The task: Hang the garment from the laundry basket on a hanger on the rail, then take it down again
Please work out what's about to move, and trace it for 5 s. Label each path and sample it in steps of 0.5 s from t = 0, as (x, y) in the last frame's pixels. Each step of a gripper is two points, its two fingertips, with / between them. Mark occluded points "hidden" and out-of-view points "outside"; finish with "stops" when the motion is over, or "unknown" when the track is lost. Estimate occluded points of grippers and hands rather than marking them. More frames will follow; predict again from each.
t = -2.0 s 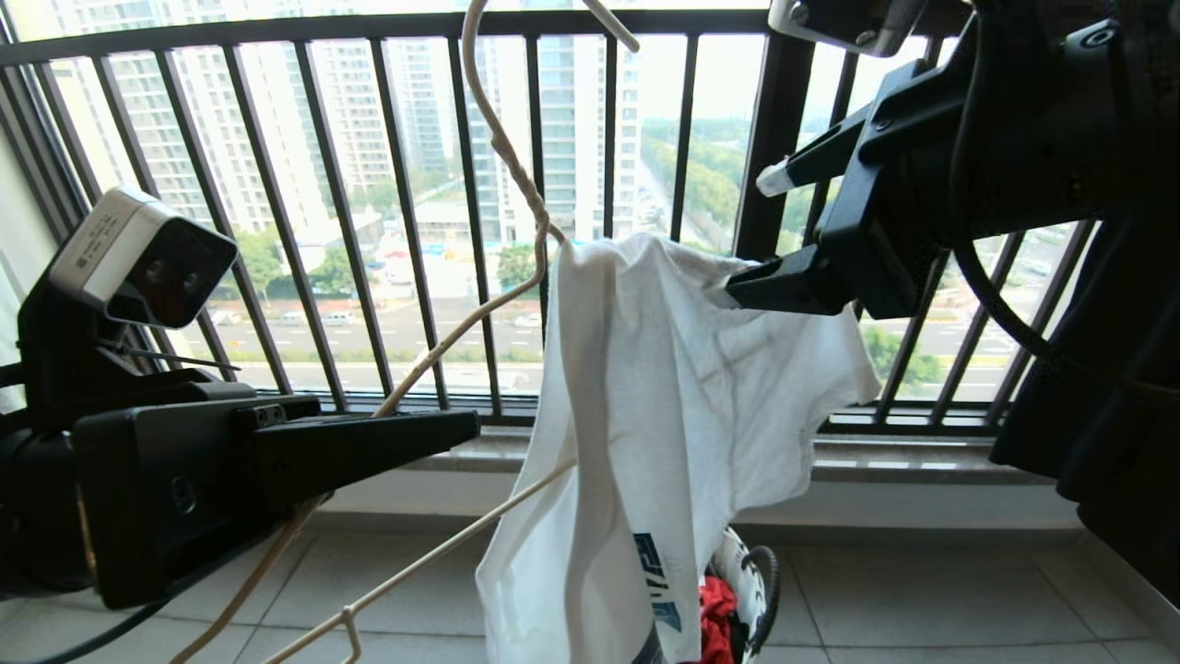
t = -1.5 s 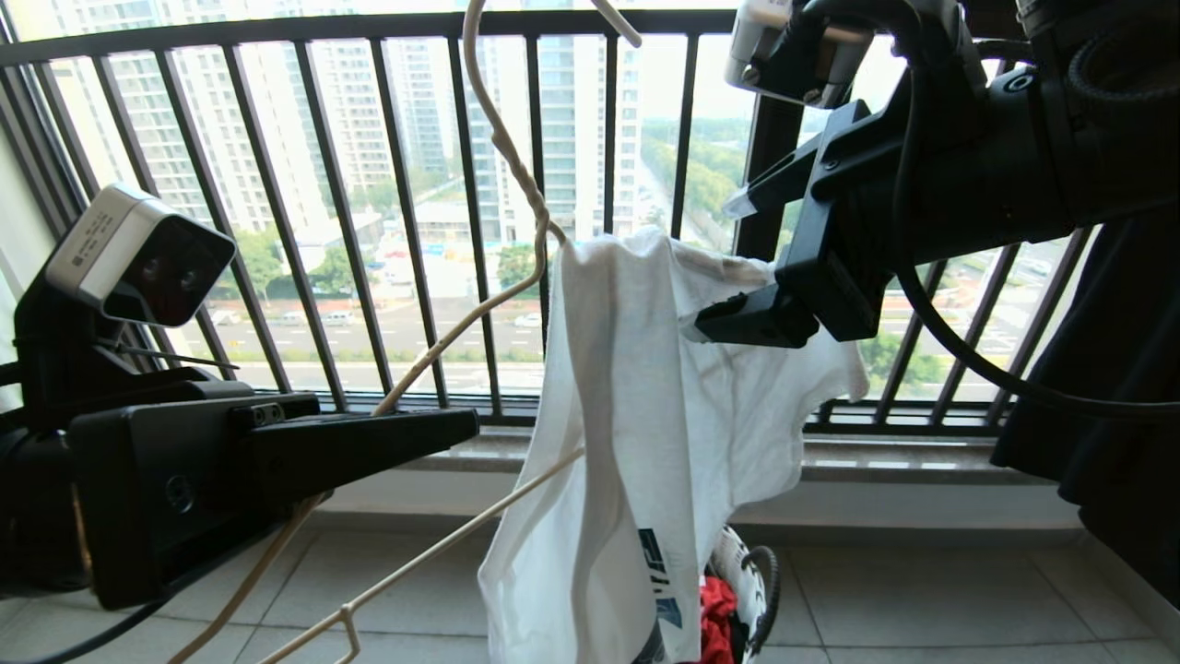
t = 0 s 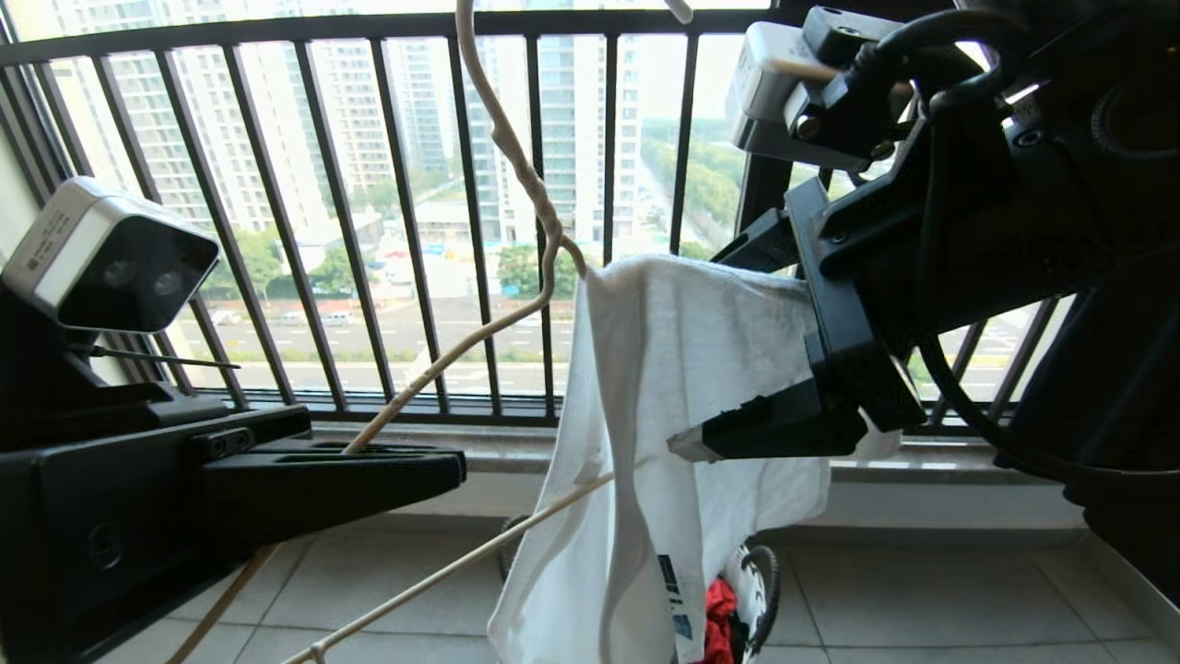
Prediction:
white printed T-shirt: (671, 483) (710, 493) (765, 507) (800, 516) (795, 518) (792, 520) (790, 520) (780, 496) (765, 457) (750, 417) (758, 400)
beige wire hanger: (549, 387) (562, 406) (581, 443) (588, 439) (605, 423) (636, 391) (636, 388) (641, 351) (650, 290) (658, 230) (673, 202)
robot's left gripper: (450, 456)/(444, 460) (447, 465)/(441, 470) (444, 453)/(439, 458) (444, 439)/(439, 443) (446, 404)/(407, 428) (370, 306)/(314, 297) (305, 245)/(243, 209) (249, 172)/(247, 170) (244, 125)/(242, 119) (282, 164)/(280, 157) (453, 277)/(456, 274)
robot's right gripper: (671, 438)/(681, 292) (669, 450)/(672, 311) (670, 399)/(670, 363) (677, 389)/(677, 359) (680, 386)/(680, 358) (692, 372)/(692, 364) (693, 372)/(693, 364) (686, 330)/(687, 324) (672, 230)/(675, 226) (684, 188)/(687, 186) (693, 161)/(697, 159)

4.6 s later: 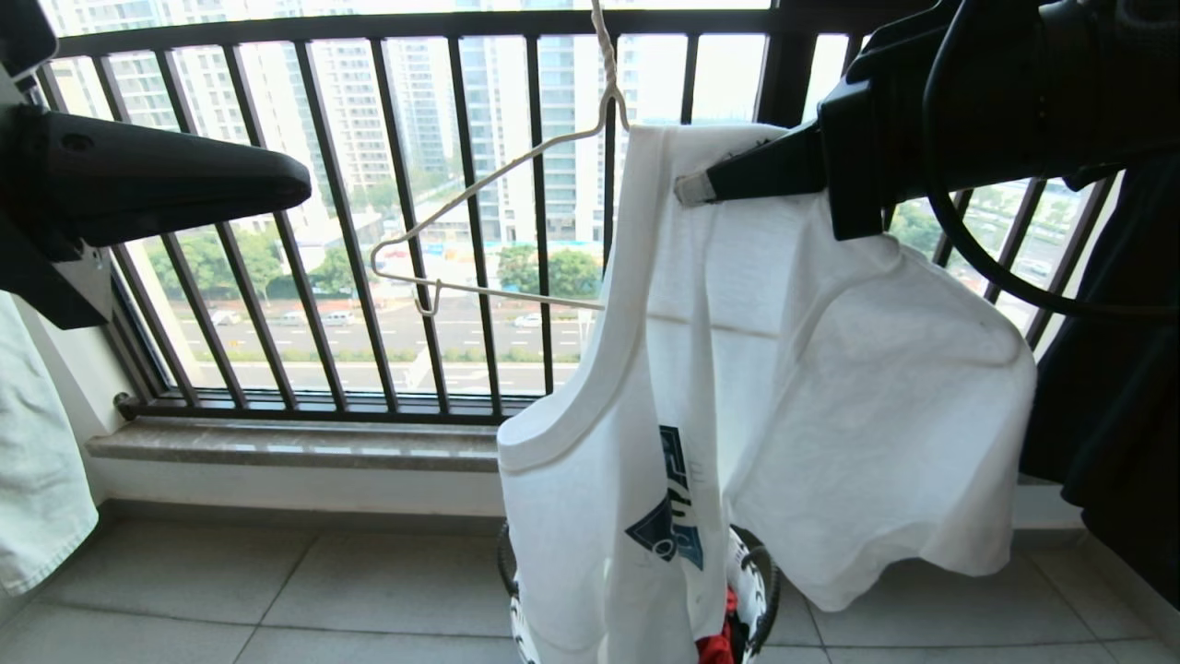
white printed T-shirt: (747, 409) (760, 398) (772, 391) (779, 391) (791, 393) (803, 395) (801, 393) (799, 392) (795, 393) (786, 402) (771, 432)
beige wire hanger: (660, 218) (676, 198) (692, 188) (696, 187) (703, 190) (711, 193) (719, 196) (728, 198) (735, 202) (739, 216) (724, 259)
robot's left gripper: (305, 179)/(303, 173) (470, 298)/(472, 296) (489, 337)/(492, 335) (493, 364)/(514, 353) (488, 402)/(556, 373) (489, 427)/(573, 397) (499, 430)/(557, 410) (497, 392)/(501, 390) (452, 352)/(455, 351) (425, 333)/(428, 331) (406, 317)/(409, 316)
robot's right gripper: (687, 181)/(691, 179) (697, 161)/(700, 160) (710, 149)/(714, 148) (715, 149)/(719, 148) (722, 151)/(725, 150) (731, 154)/(734, 153) (737, 151)/(740, 150) (749, 152)/(752, 151) (765, 152)/(768, 150) (772, 166)/(775, 164) (762, 219)/(765, 217)

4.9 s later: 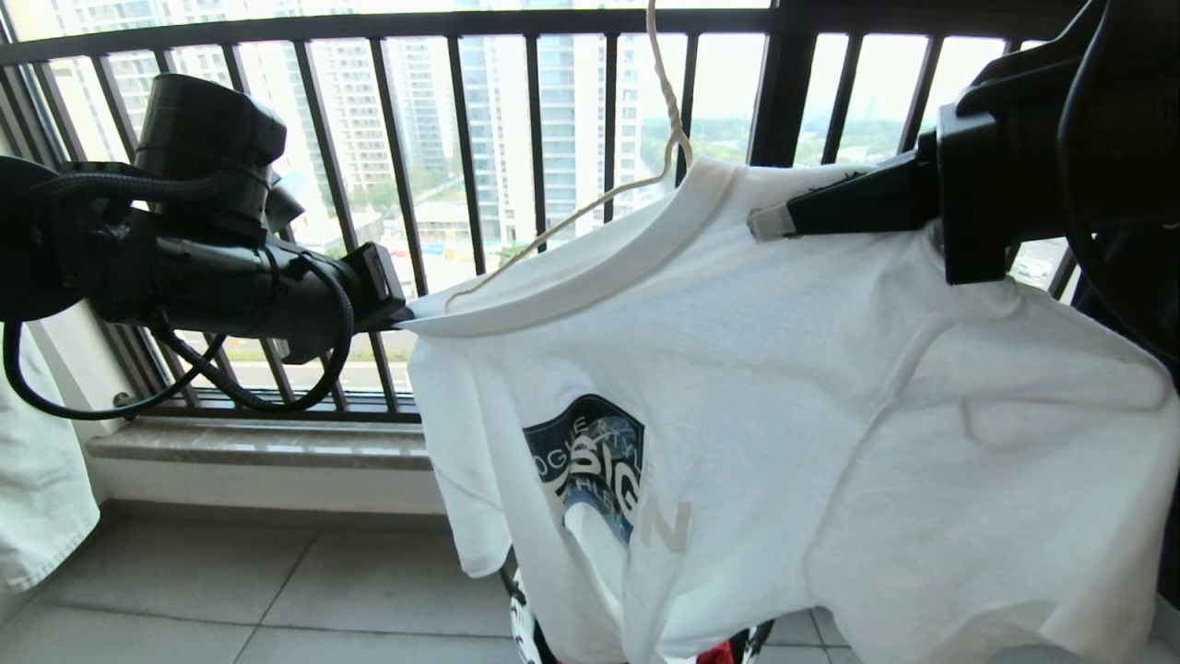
white printed T-shirt: (774, 428) (748, 456) (730, 457) (715, 463) (702, 469) (687, 475) (682, 468) (685, 460) (658, 443) (652, 435) (649, 433)
beige wire hanger: (730, 255) (685, 286) (671, 285) (657, 292) (642, 304) (621, 319) (623, 313) (632, 305) (614, 290) (610, 278) (607, 275)
robot's left gripper: (407, 319)/(410, 318) (404, 298)/(407, 296) (402, 276)/(405, 274) (431, 224)/(434, 222) (452, 241)/(455, 240) (466, 196)/(470, 196) (507, 197)/(511, 197) (521, 174)/(524, 174) (526, 171)/(530, 171) (532, 165)/(536, 164) (531, 157)/(535, 156)
robot's right gripper: (766, 213)/(769, 211) (711, 264)/(714, 261) (704, 255)/(707, 252) (700, 258)/(703, 256) (678, 272)/(681, 271) (656, 299)/(659, 297) (655, 286)/(658, 285) (677, 268)/(679, 268) (656, 256)/(657, 257) (648, 260)/(650, 261) (648, 238)/(650, 239)

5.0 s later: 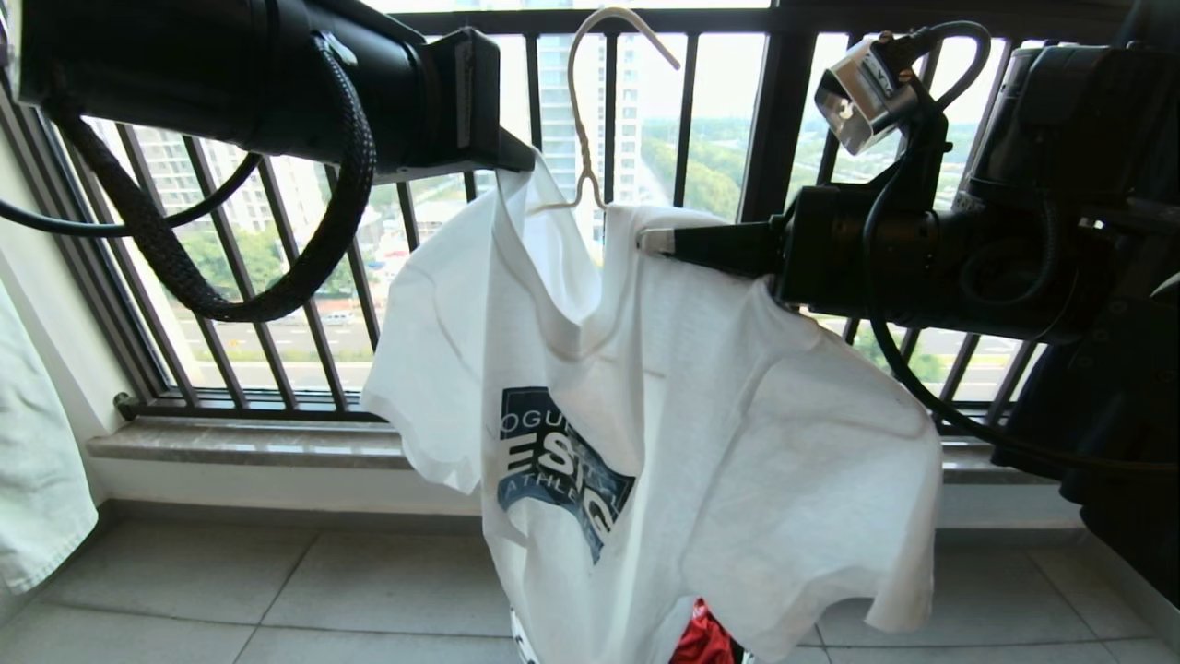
white printed T-shirt: (649, 433) (646, 435) (651, 433) (653, 428) (643, 418) (633, 408) (634, 409) (639, 414) (642, 413) (640, 418) (636, 433)
beige wire hanger: (607, 275) (603, 278) (607, 273) (607, 263) (603, 255) (598, 247) (597, 246) (599, 246) (601, 245) (600, 252) (596, 270)
robot's left gripper: (531, 157)/(535, 156) (555, 159)/(559, 158) (556, 173)/(560, 173) (553, 165)/(558, 165) (538, 112)/(543, 111) (536, 98)/(541, 97) (532, 104)/(551, 100) (490, 117)/(583, 100) (426, 118)/(509, 102) (351, 87)/(355, 86) (376, 177)/(378, 178)
robot's right gripper: (648, 238)/(650, 239) (647, 242)/(648, 243) (651, 236)/(652, 237) (652, 225)/(653, 226) (653, 193)/(654, 195) (643, 206)/(644, 208) (641, 201)/(642, 203) stops

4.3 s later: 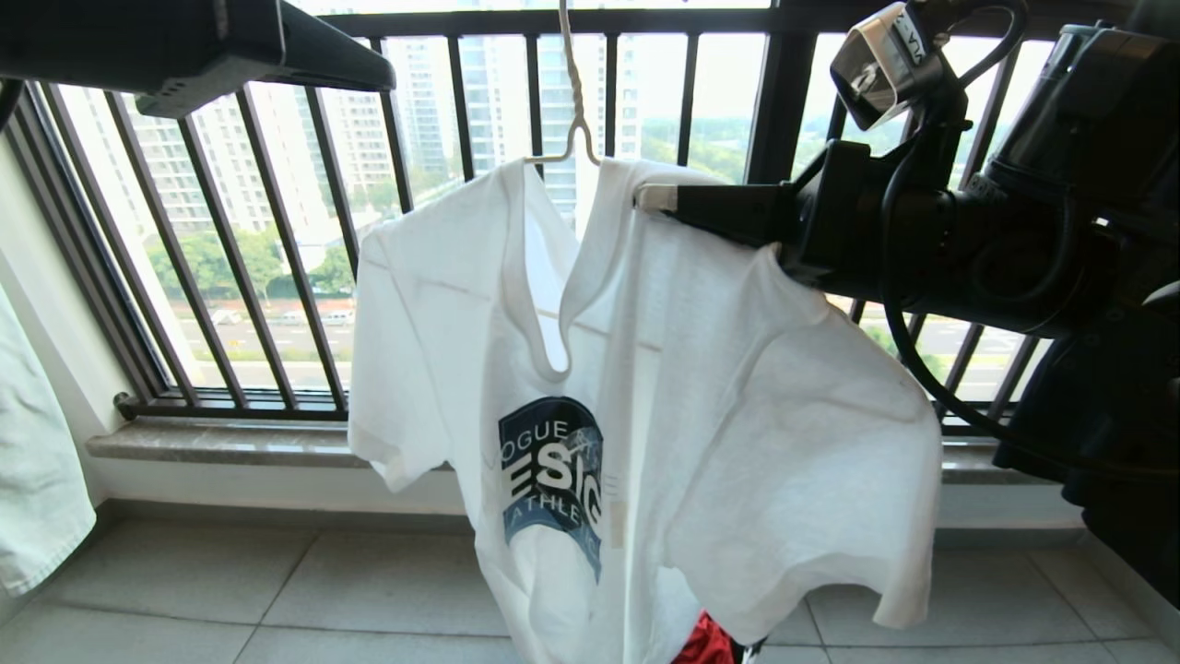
white printed T-shirt: (642, 413) (637, 428) (633, 444) (633, 456) (639, 459) (641, 459) (643, 459) (643, 459) stops
beige wire hanger: (601, 245) (597, 264) (593, 283) (593, 298) (598, 302) stops
robot's left gripper: (388, 73)/(393, 71) (362, 152)/(364, 152) (360, 194)/(361, 195) (266, 254)/(264, 255) (318, 276)/(314, 281) (354, 236)/(336, 279) (415, 254)/(394, 317) (446, 246)/(437, 311) (483, 260)/(469, 324) (516, 272)/(501, 339) (535, 291)/(527, 345)
robot's right gripper: (645, 194)/(645, 196) (649, 194)/(649, 197) (644, 222)/(644, 224) (653, 244)/(652, 246) (661, 247)/(659, 249) stops

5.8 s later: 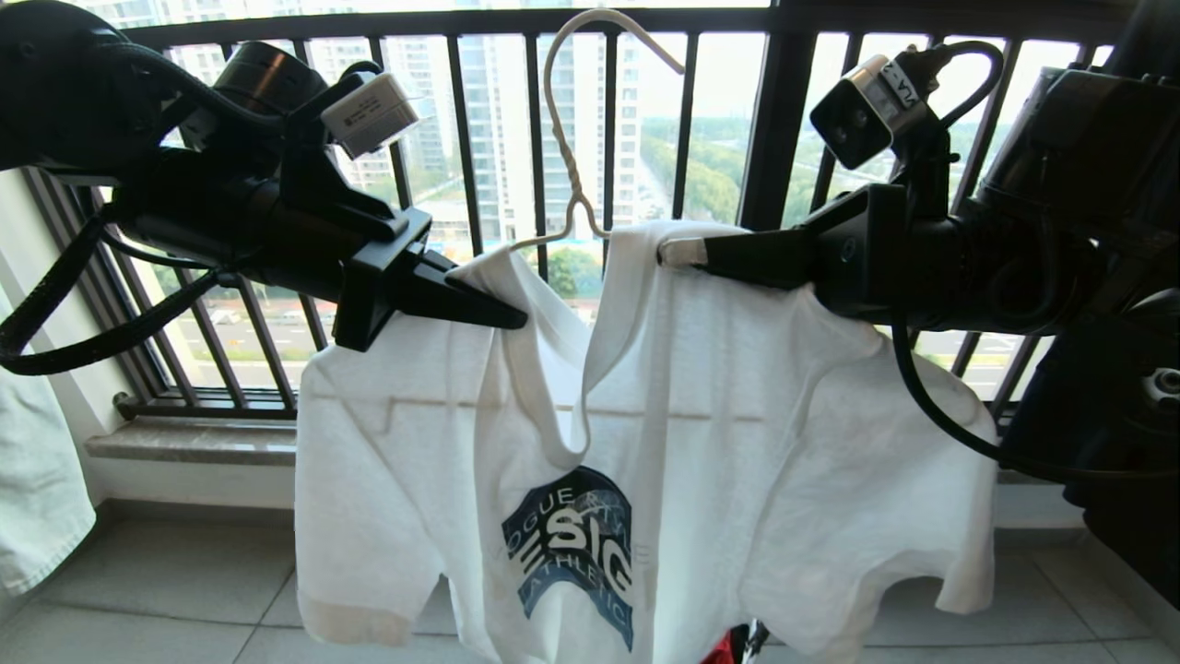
white printed T-shirt: (642, 467) (638, 468) (634, 470) (613, 466) (585, 460) (561, 454) (521, 442) (458, 423) (395, 406) (357, 383) (339, 360)
beige wire hanger: (596, 315) (598, 317) (600, 319) (592, 307) (574, 287) (545, 264) (499, 241) (433, 209) (370, 185) (326, 154) (301, 120)
robot's left gripper: (530, 310)/(529, 315) (530, 304)/(529, 309) (530, 302)/(529, 307) (523, 294)/(522, 299) (507, 283)/(506, 287) (479, 264)/(478, 268) (438, 239)/(437, 242) (381, 207)/(380, 209) (313, 188)/(312, 189) (284, 159)/(283, 158) (259, 134)/(259, 131)
robot's right gripper: (662, 251)/(661, 253) (660, 254)/(659, 256) (662, 251)/(655, 262) (675, 230)/(656, 261) (728, 173)/(701, 222) (758, 118)/(735, 184) (766, 97)/(755, 150) (756, 124)/(756, 125) (747, 124)/(747, 125) (749, 124)/(750, 126) (752, 192)/(753, 193)

